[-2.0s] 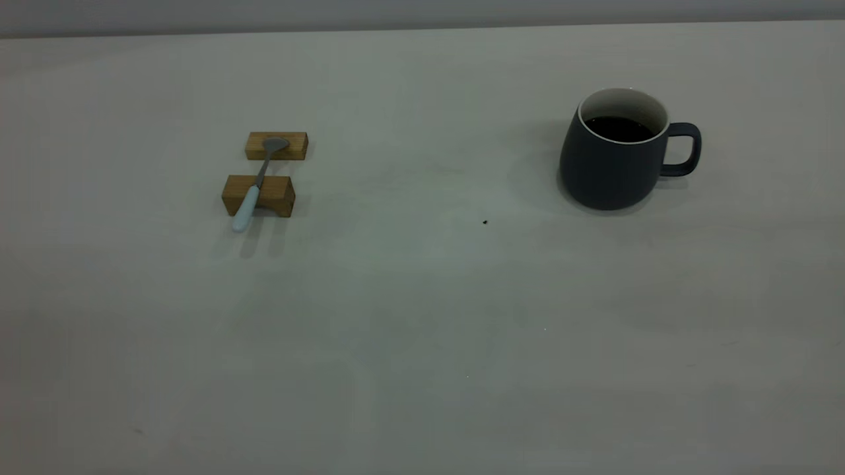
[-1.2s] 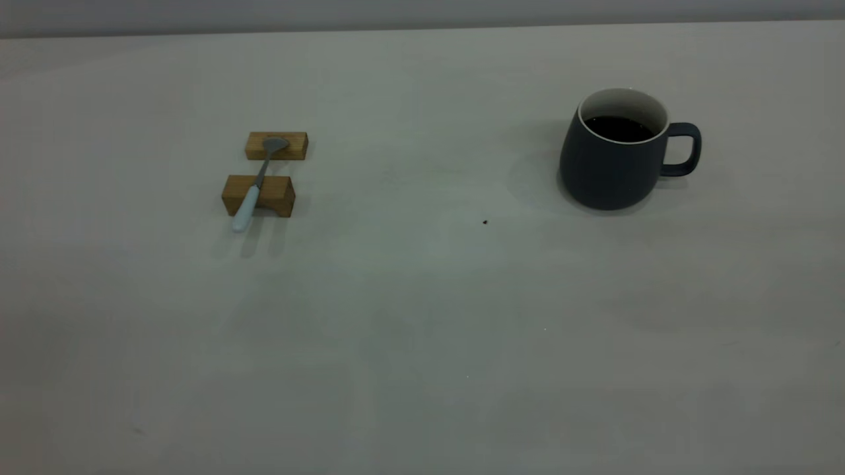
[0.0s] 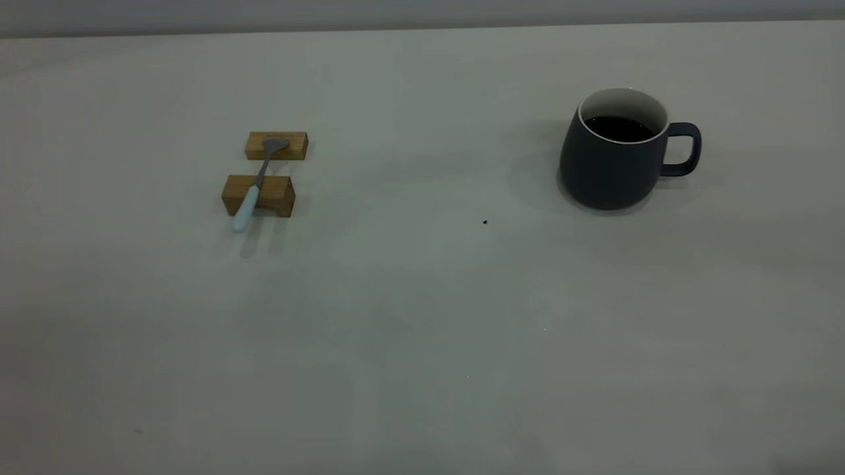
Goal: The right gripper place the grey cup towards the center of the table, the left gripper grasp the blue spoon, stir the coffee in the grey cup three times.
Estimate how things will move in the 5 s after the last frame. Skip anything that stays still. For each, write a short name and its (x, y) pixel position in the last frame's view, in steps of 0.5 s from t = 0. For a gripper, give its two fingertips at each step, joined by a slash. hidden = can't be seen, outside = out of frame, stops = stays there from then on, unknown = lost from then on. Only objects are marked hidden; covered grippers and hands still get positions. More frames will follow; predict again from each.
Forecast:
dark grey cup of coffee: (622, 149) (622, 149) (622, 149) (622, 149) (618, 149) (600, 149) (540, 151) (462, 160) (437, 164) stops
robot's right gripper: outside outside (763, 74)/(794, 34) (732, 135)/(725, 90) (690, 158)/(686, 117) (661, 167)/(659, 149) (590, 169)/(590, 153) (500, 180)/(497, 162) (520, 169)/(524, 139) (578, 61)/(606, 50) outside

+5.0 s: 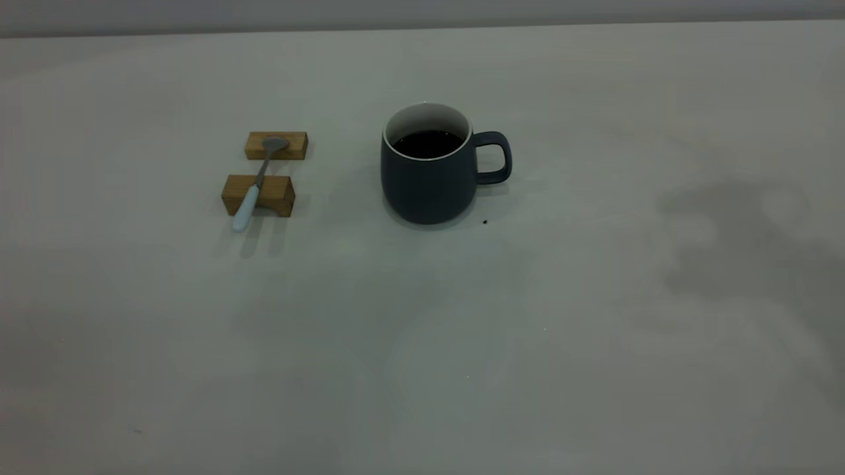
robot's left gripper: outside outside outside outside outside outside outside outside/(41, 98) (154, 174)/(217, 170) (208, 211)/(264, 209) (227, 223)/(273, 222)

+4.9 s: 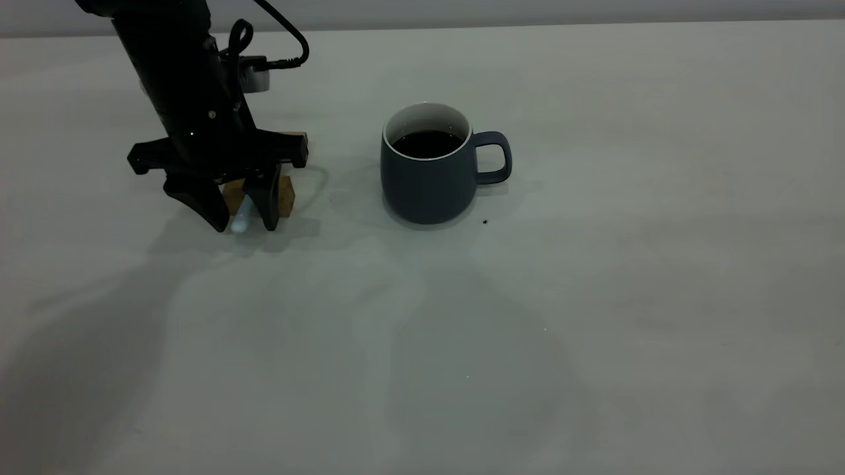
blue-handled spoon: (259, 183) (256, 179) (290, 70) (336, 27) (390, 27) (434, 34) (439, 68) (429, 82) (444, 88) (466, 102) (463, 111)
robot's left gripper: (224, 224)/(275, 222) (242, 219)/(256, 218) (270, 91)/(285, 85) outside outside outside (489, 23)/(485, 15) (443, 50)/(439, 43) (474, 49)/(470, 41) (501, 78)/(499, 69) (451, 81)/(449, 73)

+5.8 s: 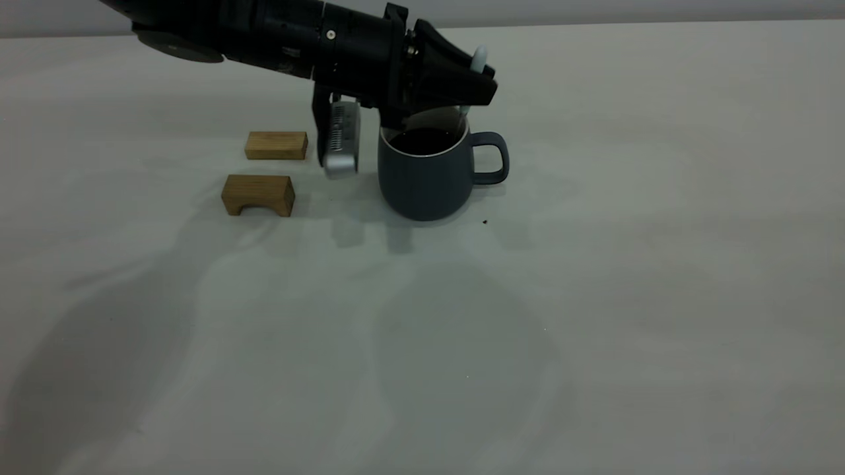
blue-handled spoon: (458, 125) (459, 126) (459, 130) (442, 138) (439, 135) (449, 128) stops
robot's left gripper: (490, 93)/(488, 84) (453, 65)/(450, 58) (489, 100)/(486, 93) (472, 112)/(471, 104) (458, 125)/(459, 90) (398, 2)/outside outside outside outside outside outside

